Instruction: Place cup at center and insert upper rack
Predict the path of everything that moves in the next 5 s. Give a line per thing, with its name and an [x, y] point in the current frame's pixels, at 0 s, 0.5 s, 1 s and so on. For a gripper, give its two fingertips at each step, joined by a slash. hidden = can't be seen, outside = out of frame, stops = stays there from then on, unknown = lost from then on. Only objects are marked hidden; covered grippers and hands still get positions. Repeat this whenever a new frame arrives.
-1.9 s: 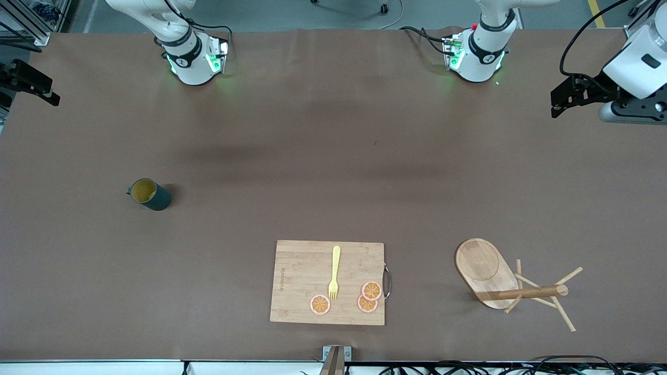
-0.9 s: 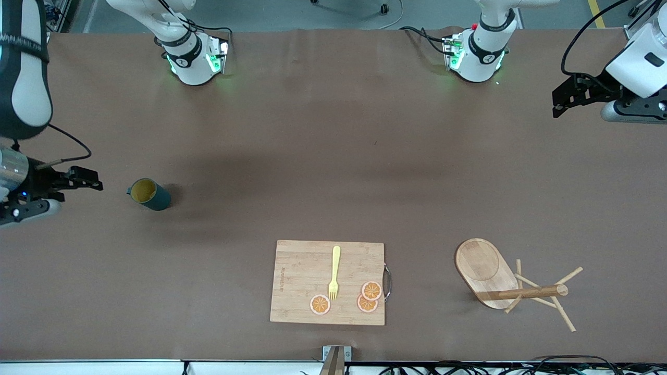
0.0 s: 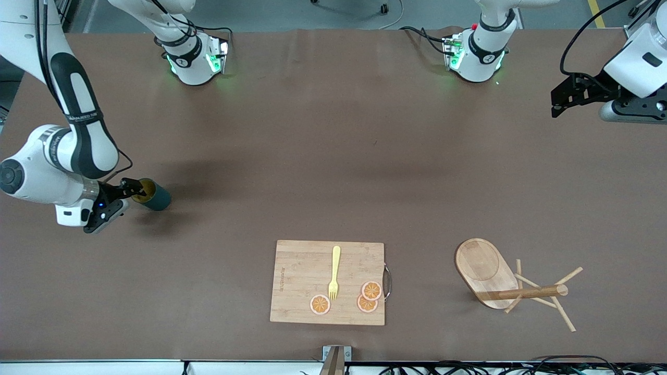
dark teal mug: [150, 195] [173, 190] [195, 185] [218, 180] [281, 171] [343, 163] stops
robot's left gripper: [555, 114]/[602, 117] [555, 114]/[602, 117] [553, 116]/[600, 119] [552, 118]/[598, 121] [548, 120]/[594, 123] [545, 121]/[591, 125] [542, 126]/[587, 130] [514, 126]/[557, 125] [466, 125]/[508, 122] [404, 125]/[441, 115] [352, 130]/[382, 114]
robot's right gripper: [121, 212]/[142, 193] [134, 205]/[141, 198] [148, 195]/[149, 195] [204, 184]/[205, 183] [285, 168]/[286, 168] [331, 162]/[332, 162] [327, 165]/[340, 164] [293, 166]/[324, 163] [148, 187]/[183, 182] [59, 180]/[98, 179] [37, 180]/[77, 180]

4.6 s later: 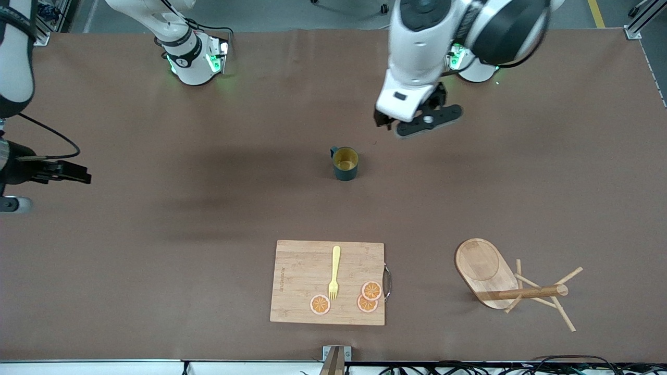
dark teal mug: [345, 164] [345, 164] [345, 164] [345, 164] [345, 164] [345, 164] [344, 164] [348, 168] [378, 181] [426, 219] [456, 243]
robot's left gripper: [389, 126]/[425, 114] [343, 132]/[370, 114] [324, 140]/[344, 122] [322, 148]/[340, 135] [328, 157]/[341, 147] [331, 157]/[340, 151] [333, 157]/[339, 153] [330, 160]/[335, 156] [361, 169]/[366, 164] [414, 209]/[419, 203] [458, 243]/[459, 236]
robot's right gripper: [48, 179]/[87, 179] [37, 180]/[77, 181] [43, 168]/[83, 168] [35, 142]/[76, 141] [33, 125]/[75, 123] [25, 102]/[69, 100] [22, 108]/[67, 107] [23, 108]/[66, 107] [31, 106]/[74, 106] stops

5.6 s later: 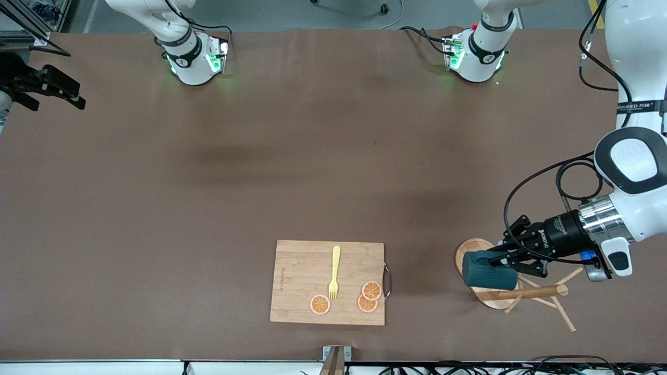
dark teal mug: [490, 270] [498, 275] [512, 274] [512, 274] [512, 274] [517, 274] [517, 277] stops
robot's left gripper: [491, 263]/[489, 255] [500, 269]/[499, 261] [518, 267]/[516, 260] [520, 269]/[518, 262] [520, 267]/[517, 260] [526, 266]/[523, 259] [526, 267]/[523, 258] [539, 270]/[531, 243] [542, 209]/[564, 192] [533, 162]/[576, 153] [540, 127]/[582, 124]
robot's right gripper: [39, 107]/[82, 105] [40, 107]/[83, 106] [34, 107]/[78, 106] [24, 106]/[69, 106] stops

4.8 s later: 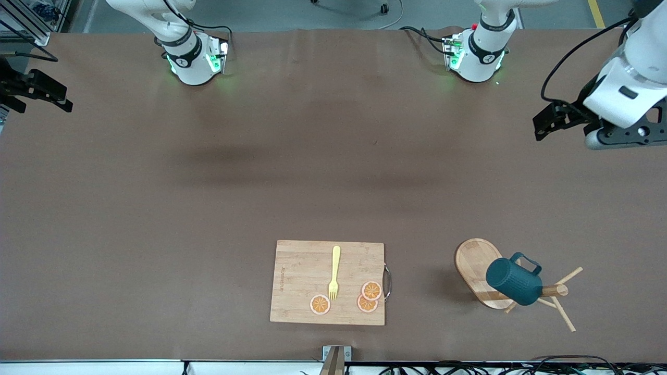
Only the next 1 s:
robot's left gripper: [539, 137]/[584, 133] [533, 112]/[575, 110] [550, 109]/[594, 111]

